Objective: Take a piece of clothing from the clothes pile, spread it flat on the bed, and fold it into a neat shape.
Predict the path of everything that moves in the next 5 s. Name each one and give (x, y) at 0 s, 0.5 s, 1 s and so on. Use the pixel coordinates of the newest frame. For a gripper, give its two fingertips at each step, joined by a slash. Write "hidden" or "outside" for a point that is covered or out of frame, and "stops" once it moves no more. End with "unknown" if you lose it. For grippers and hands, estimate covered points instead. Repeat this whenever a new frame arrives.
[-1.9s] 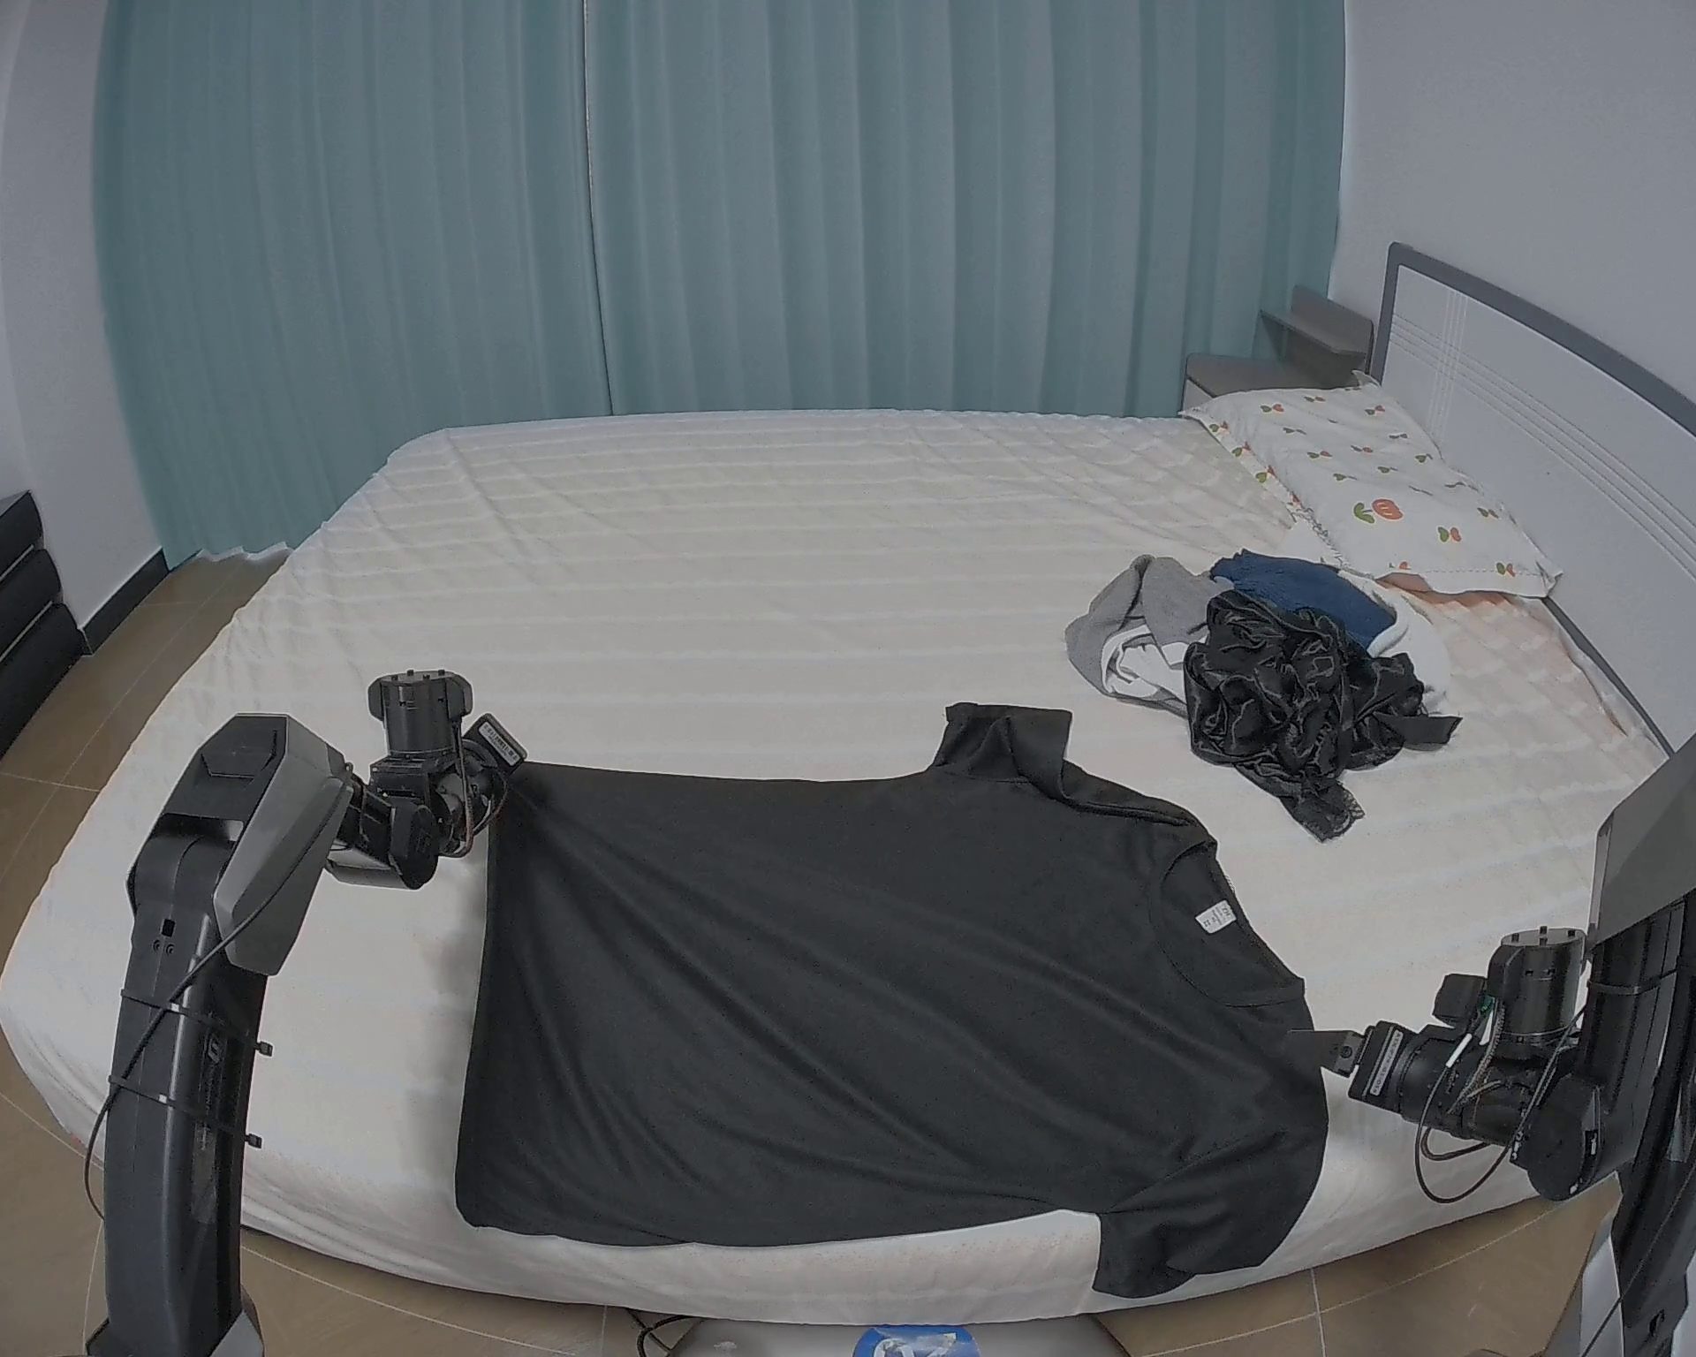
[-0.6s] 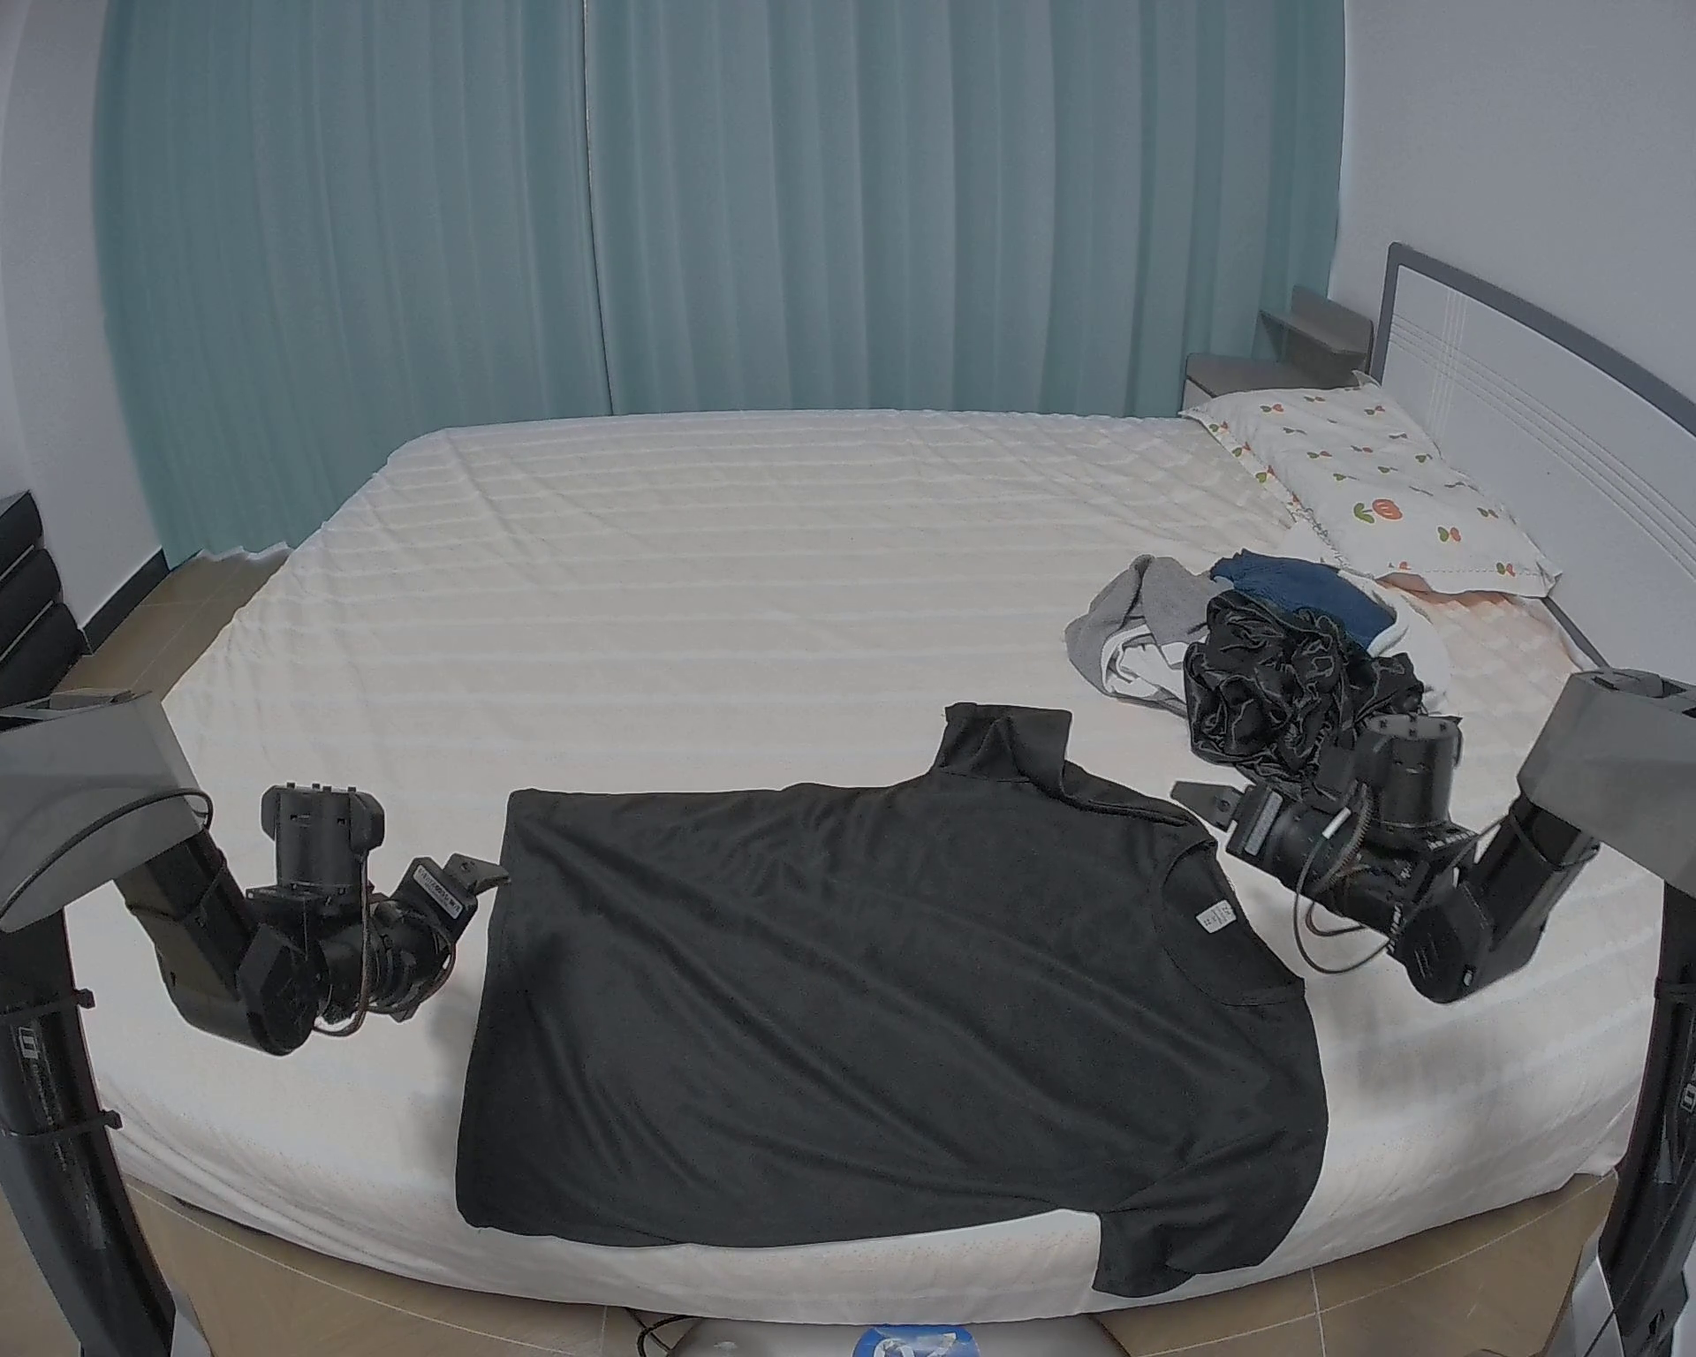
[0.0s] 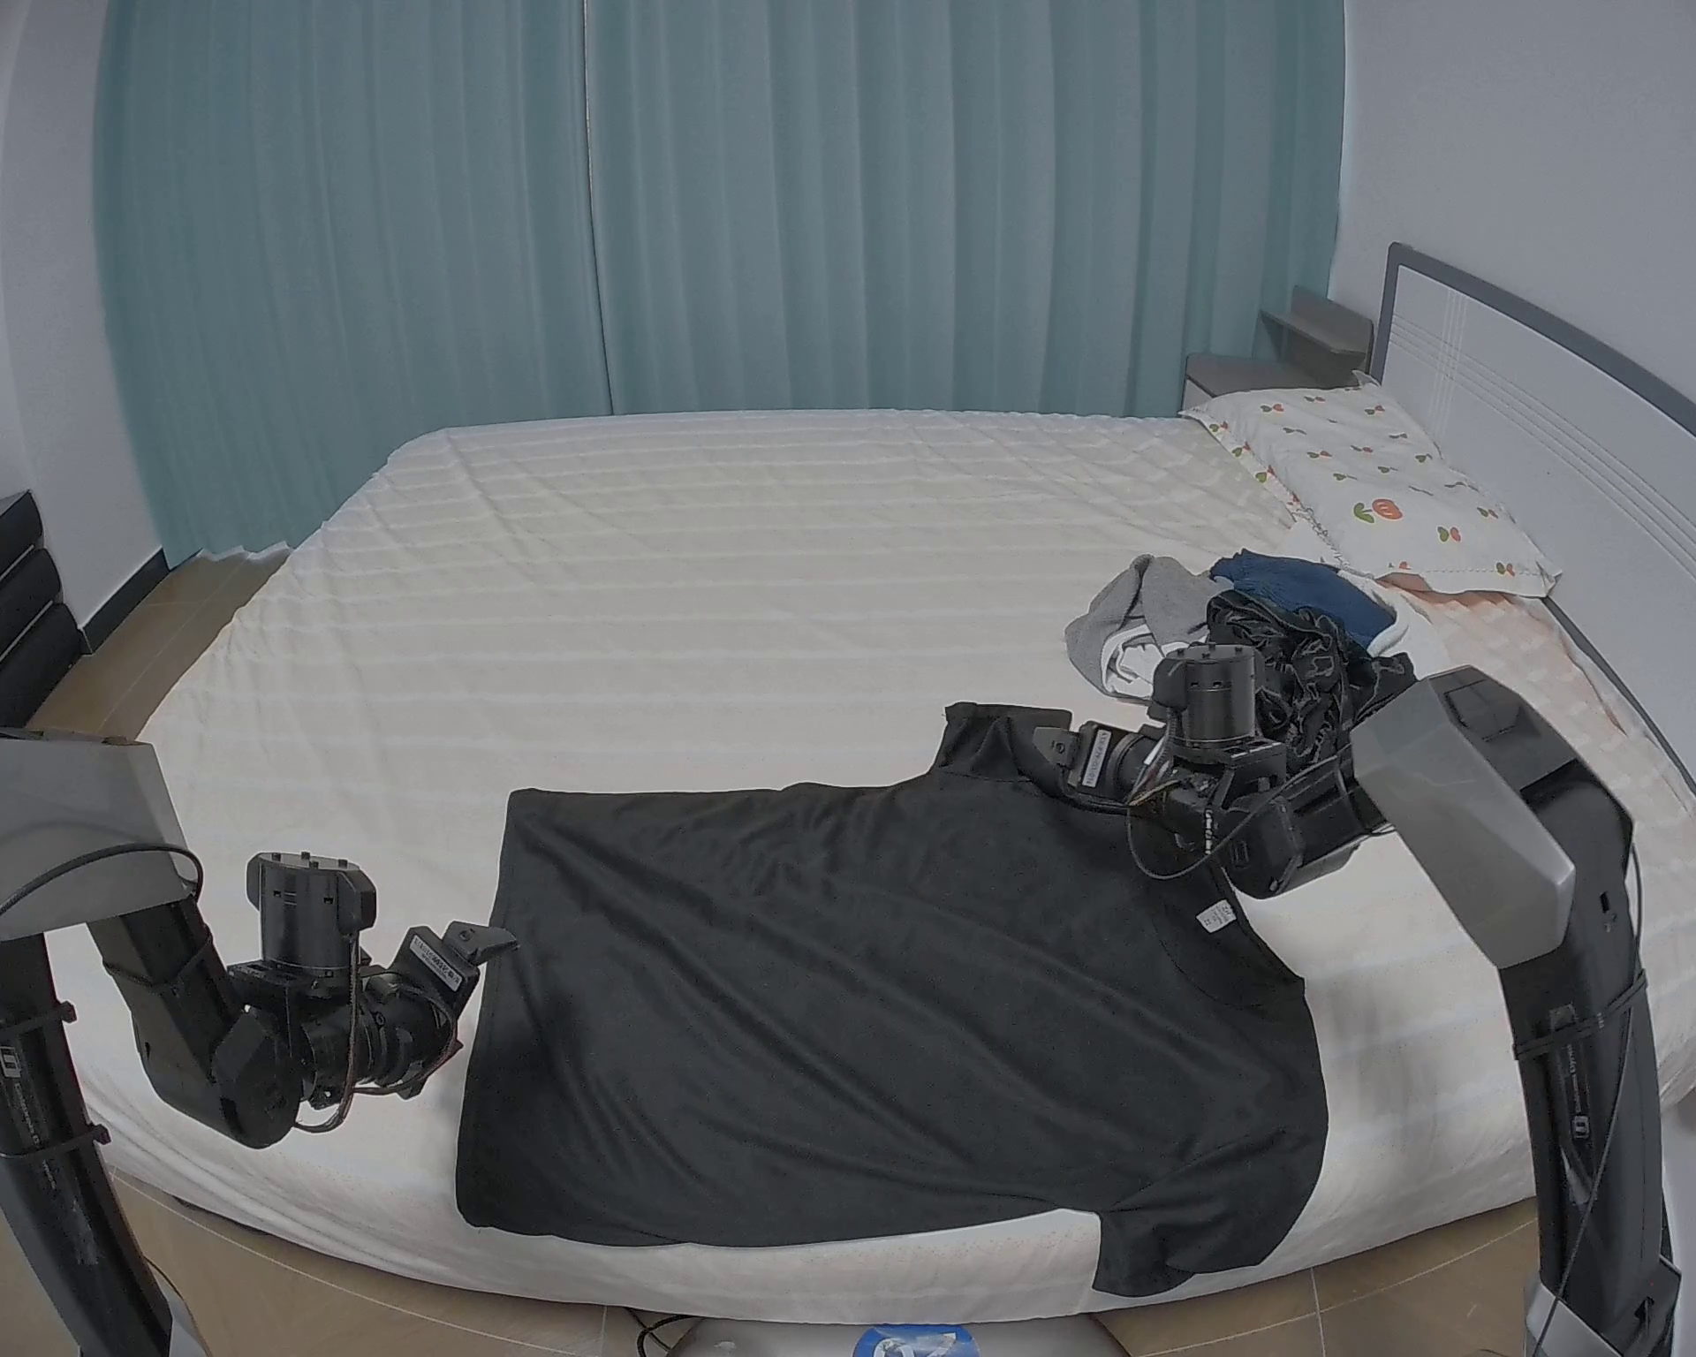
robot's left gripper: (460, 1041)/(514, 944) (464, 1064)/(518, 968) (465, 1071)/(519, 976) (466, 1073)/(521, 978) (466, 1073)/(521, 979) (463, 1049)/(517, 953) (448, 853)/(499, 759) (487, 792)/(544, 718) (522, 825)/(580, 759) (523, 767)/(526, 763) (479, 732)/(482, 729)
robot's right gripper: (1043, 726)/(1138, 749) (1038, 758)/(1131, 775) (1091, 762)/(1097, 763) (1139, 745)/(1145, 747) (1107, 690)/(1188, 727) (1122, 708)/(1201, 745) (1144, 764)/(1224, 800) (1194, 814)/(1273, 852) (1211, 823)/(1290, 861) stops

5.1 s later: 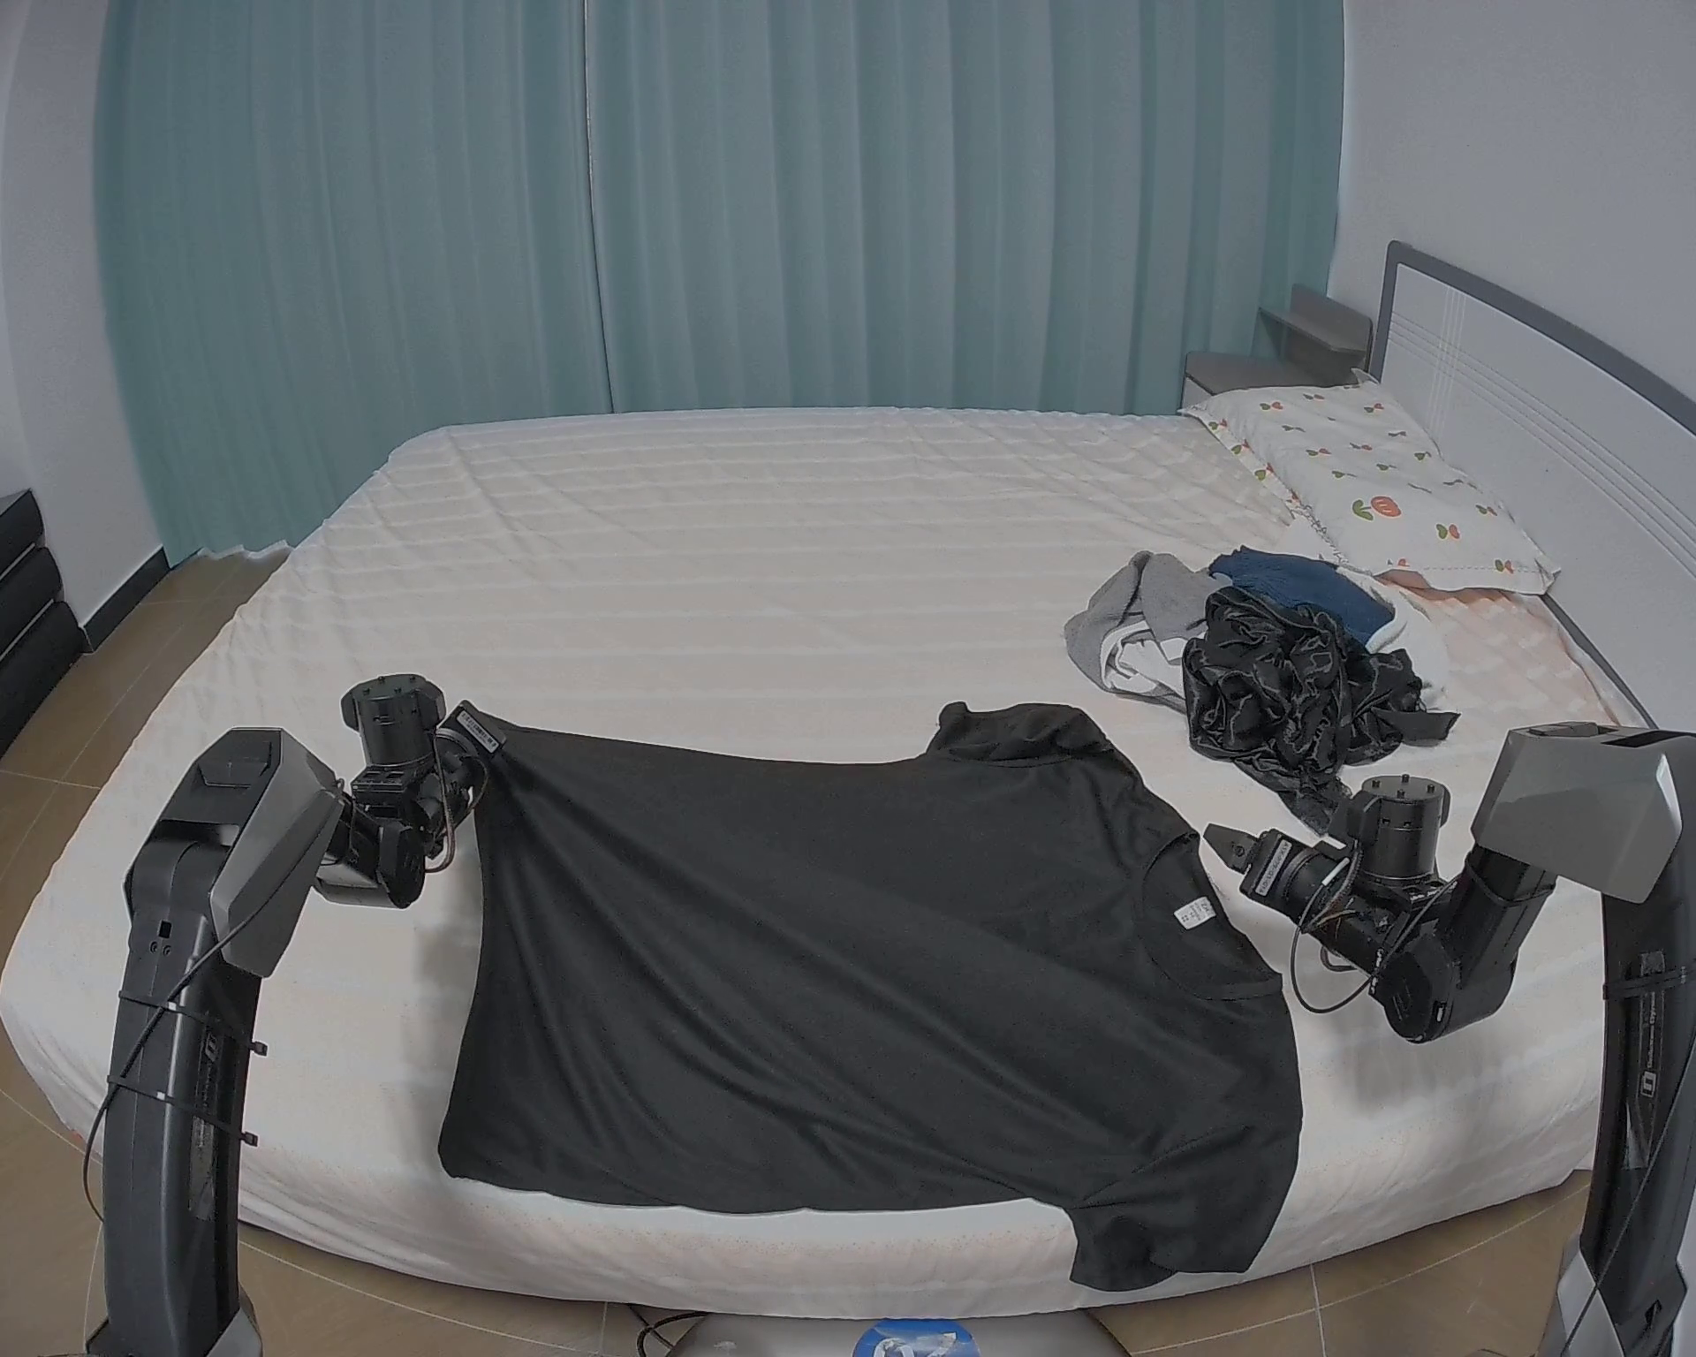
black T-shirt: (880, 981) (882, 986) (882, 986) (881, 965) (880, 953) stops
robot's left gripper: (472, 730)/(475, 727) (466, 752)/(484, 732) (438, 801)/(498, 735) (436, 934)/(504, 863) (456, 1085)/(534, 1024) (455, 1118)/(541, 1069) (463, 1096)/(552, 1056) (493, 1097)/(498, 1095) (468, 1104)/(473, 1101) (450, 1083)/(455, 1081) (449, 1074)/(453, 1071)
robot's right gripper: (1214, 821)/(1291, 859) (1201, 829)/(1278, 867) (1232, 847)/(1305, 892) (1261, 916)/(1332, 966) (1266, 979)/(1333, 1030) (1257, 999)/(1325, 1048) (1257, 1000)/(1324, 1048) (1251, 1012)/(1319, 1059) (1237, 1058)/(1309, 1095) (1238, 1028)/(1282, 1050) (1252, 981)/(1261, 986)

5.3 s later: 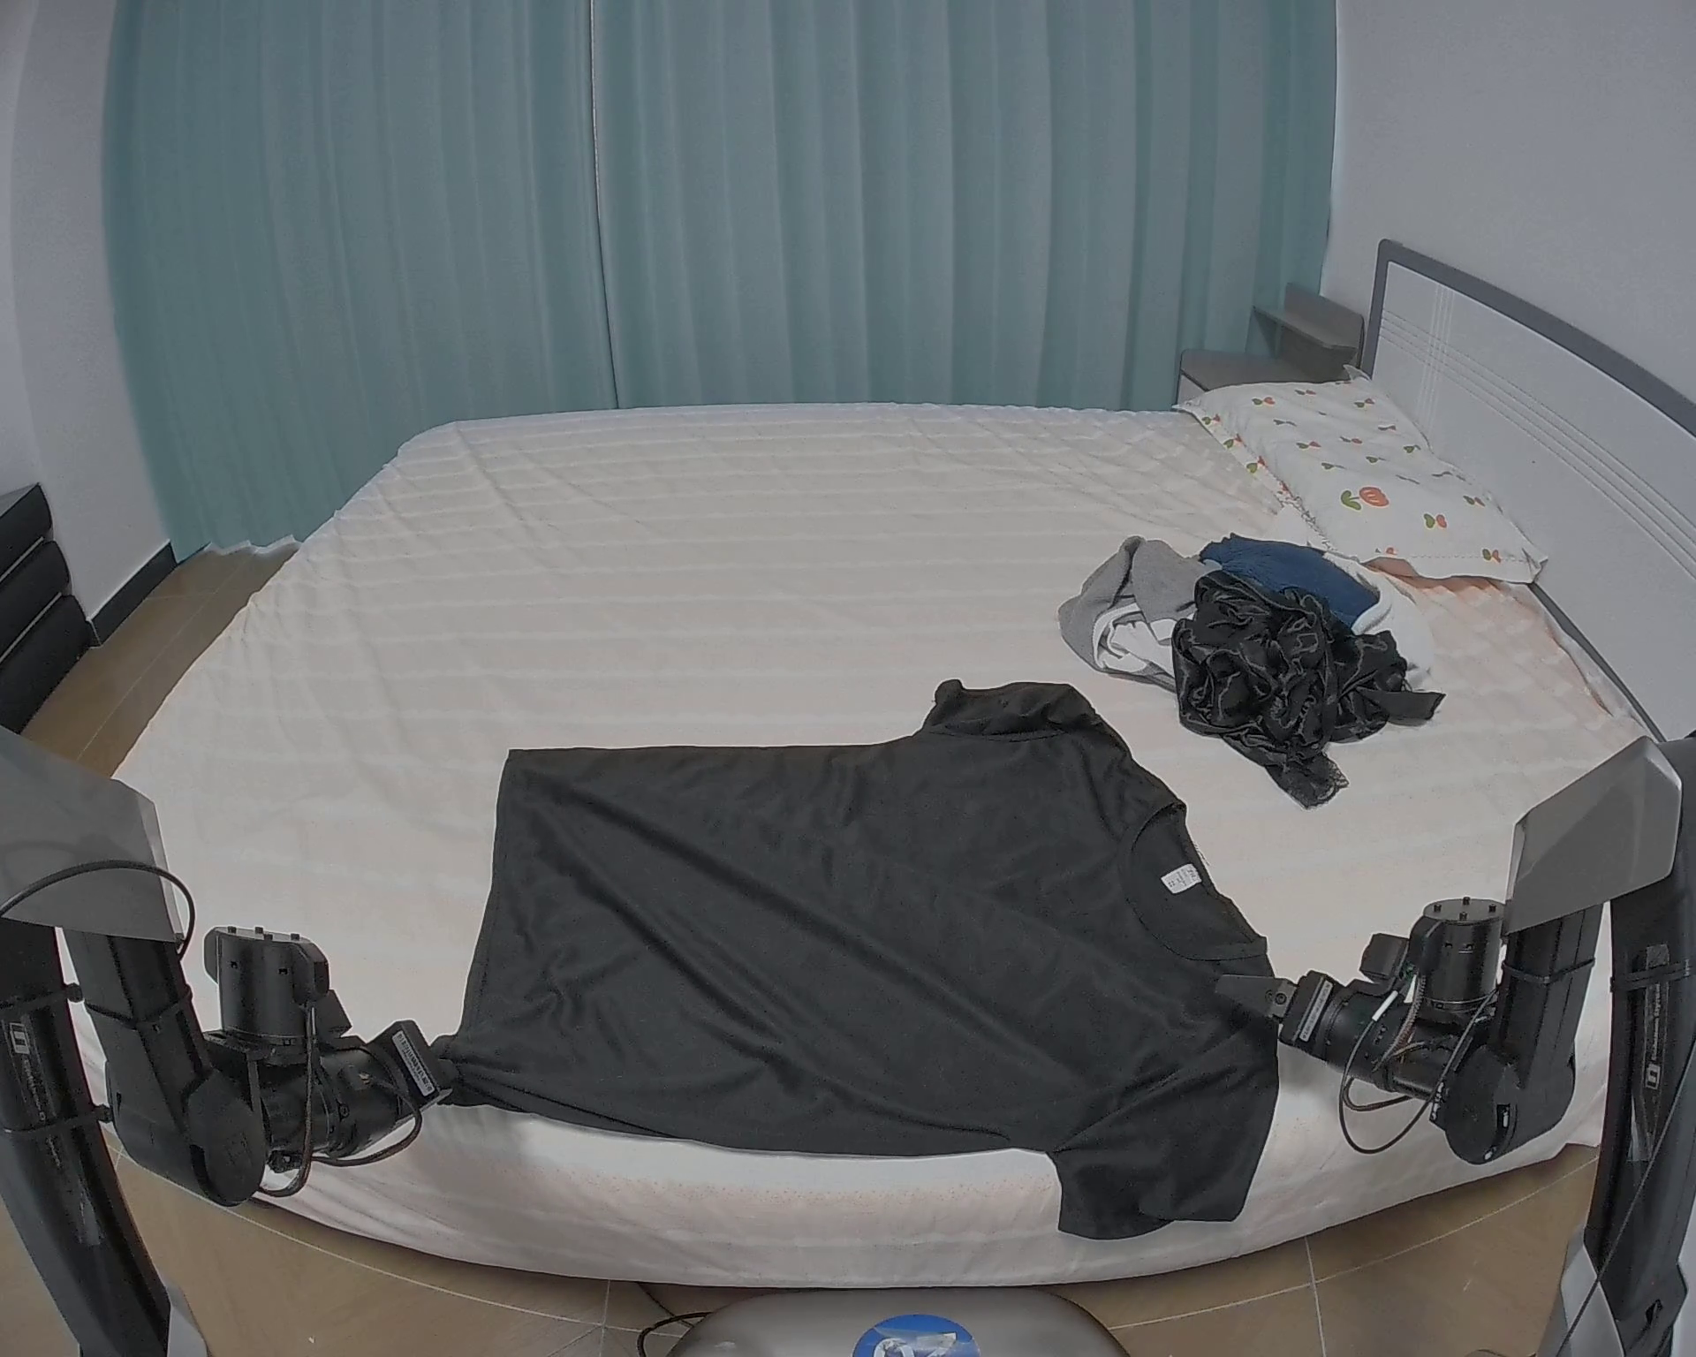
black T-shirt: (877, 944) (877, 944) (877, 944) (876, 949) (873, 964) (868, 989) (860, 1028) (861, 1043) (867, 1020) (872, 999) (872, 983)
robot's left gripper: (449, 1071)/(453, 1068) (447, 1071)/(452, 1068) (448, 1071)/(452, 1068) (442, 1067)/(446, 1063) (401, 1076)/(406, 1074) (374, 1125)/(380, 1125) (371, 1180)/(377, 1180) (367, 1212)/(373, 1213) (388, 1179)/(394, 1179) (382, 1099)/(388, 1096) (392, 1056)/(397, 1053)
robot's right gripper: (1230, 976)/(1291, 1012) (1229, 1055)/(1293, 1063) (1224, 1085)/(1240, 1083) (1258, 1114)/(1262, 1113) (1279, 1131)/(1283, 1130) (1280, 1179)/(1284, 1177) (1292, 1208)/(1296, 1206) (1303, 1211)/(1307, 1210) (1308, 1158)/(1311, 1156) (1306, 1121)/(1309, 1119) (1303, 1071)/(1305, 1070)

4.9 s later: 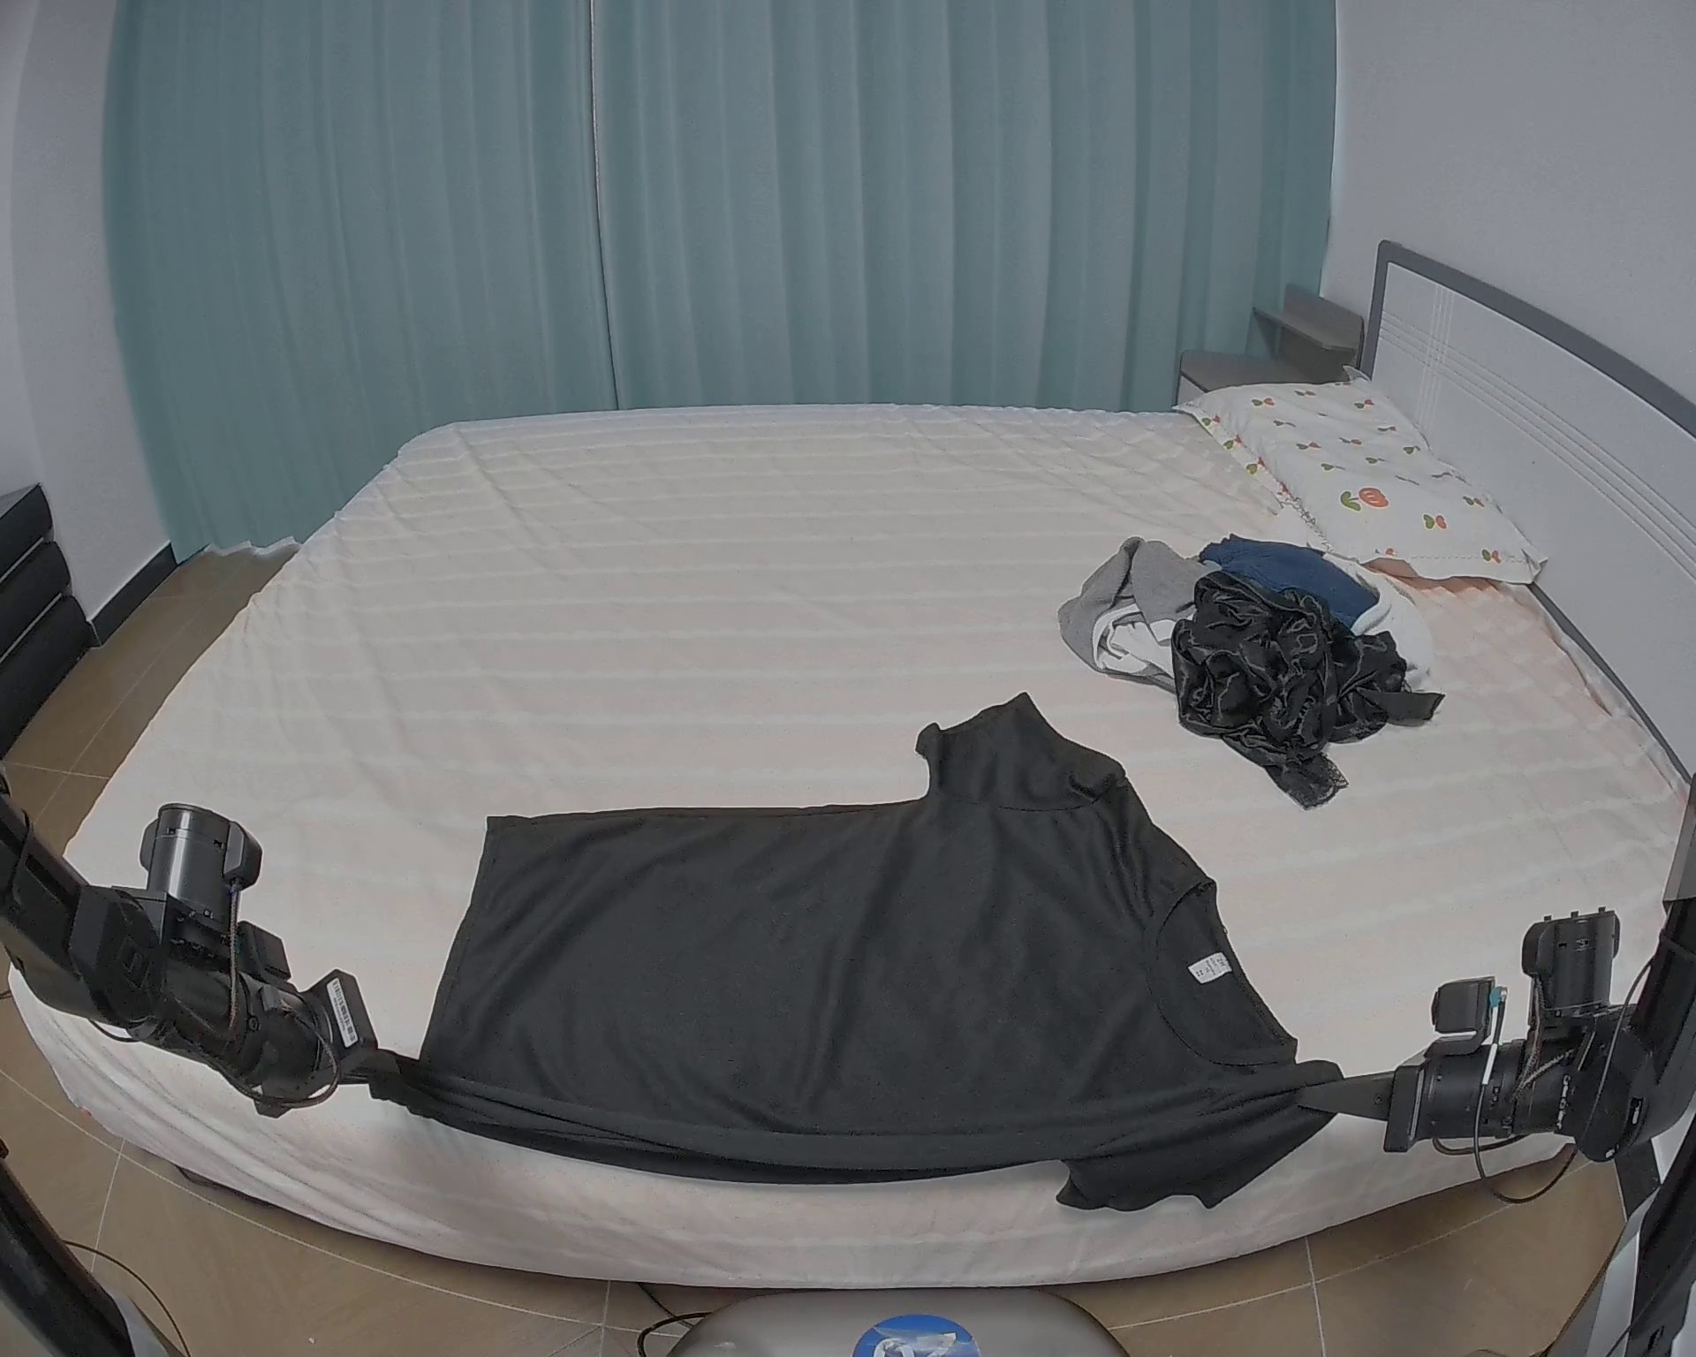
black T-shirt: (872, 986) (872, 973) (872, 990) (869, 1016) (865, 1034) (864, 1042) (869, 1011) (870, 983) stops
robot's left gripper: (392, 1066)/(397, 1063) (388, 1027)/(393, 1022) (371, 1086)/(376, 1083) (362, 1134)/(367, 1131) (348, 1161)/(353, 1159) (333, 1187)/(339, 1185) (338, 1085)/(343, 1082) (381, 1017)/(386, 1012) (414, 997)/(418, 991) (433, 971)/(437, 965) (443, 991)/(446, 986)
robot's right gripper: (1304, 1081)/(1307, 1079) (1303, 1054)/(1306, 1054) (1312, 1119)/(1315, 1117) (1322, 1165)/(1325, 1163) (1331, 1190)/(1334, 1187) (1341, 1197)/(1344, 1194) (1325, 1103)/(1328, 1101) (1297, 1020)/(1299, 1019) (1273, 967)/(1277, 968) (1240, 966)/(1244, 967) (1228, 948)/(1232, 949)

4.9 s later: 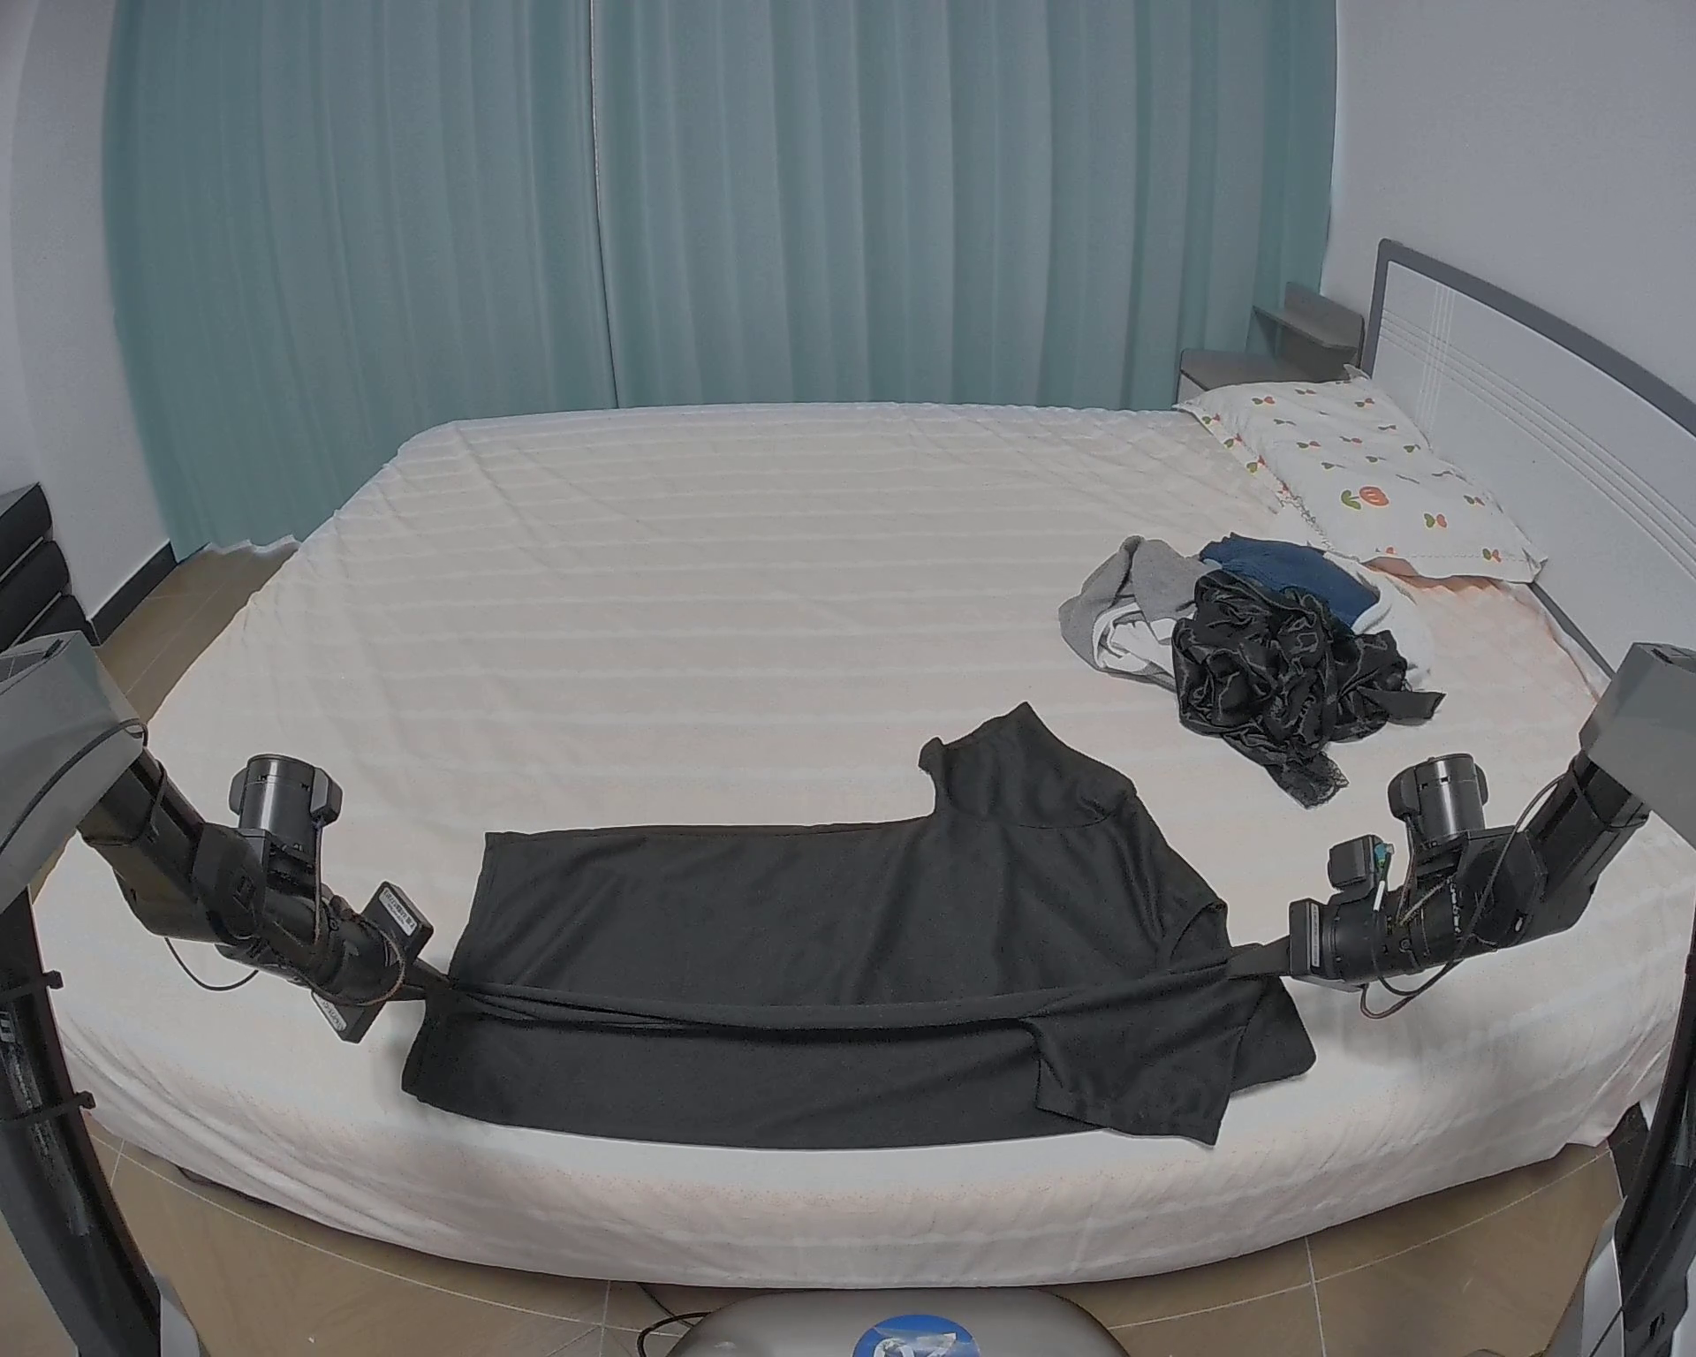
robot's left gripper: (442, 987)/(446, 982) (419, 1033)/(482, 948) (422, 1041)/(476, 941) (414, 1036)/(465, 936) (414, 1037)/(465, 937) (415, 1037)/(466, 937) (415, 1036)/(466, 936) (427, 1020)/(487, 925) (448, 1019)/(518, 926) (507, 1039)/(578, 943) (522, 1051)/(592, 956)
robot's right gripper: (1232, 955)/(1236, 956) (1190, 931)/(1251, 958) (1194, 903)/(1251, 961) (1175, 973)/(1248, 1006) (1205, 989)/(1211, 991) (1208, 952)/(1212, 954) (1191, 935)/(1255, 972) (1204, 916)/(1265, 966) (1202, 928)/(1263, 978) stops

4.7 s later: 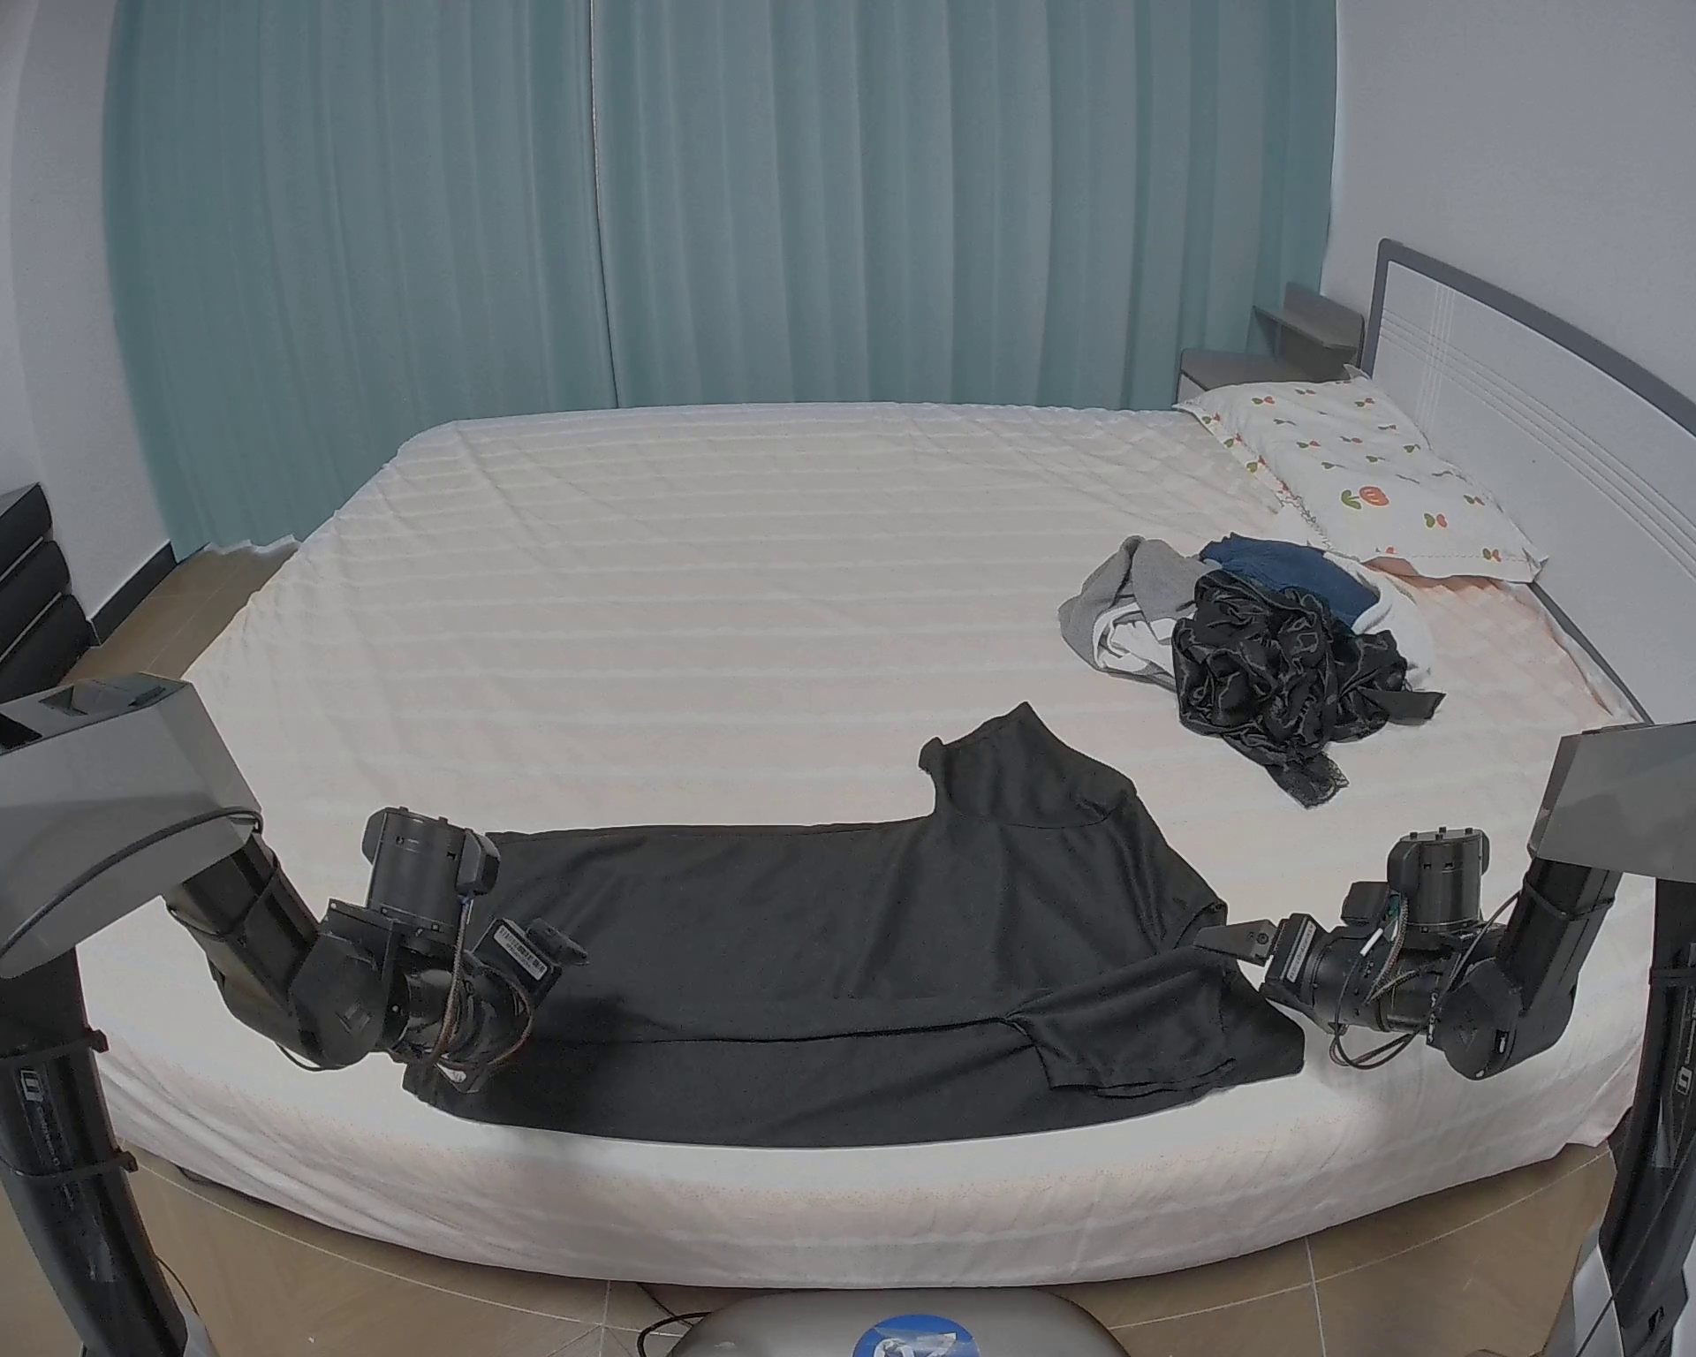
robot's left gripper: (515, 1060)/(587, 965) (516, 1020)/(584, 928) (471, 990)/(530, 896) (435, 927)/(474, 825) (440, 956)/(487, 860) (422, 962)/(493, 887) (455, 944)/(540, 897) (448, 941)/(538, 903) (481, 941)/(487, 939) (451, 937)/(456, 934) (439, 931)/(444, 929)
robot's right gripper: (1203, 930)/(1264, 979) (1199, 925)/(1260, 973) (1197, 929)/(1259, 976) (1197, 931)/(1258, 978) (1199, 928)/(1261, 975) (1203, 922)/(1265, 968) (1204, 929)/(1266, 974) (1205, 928)/(1267, 974) (1207, 924)/(1269, 969) (1183, 885)/(1254, 918) (1153, 923)/(1230, 930)

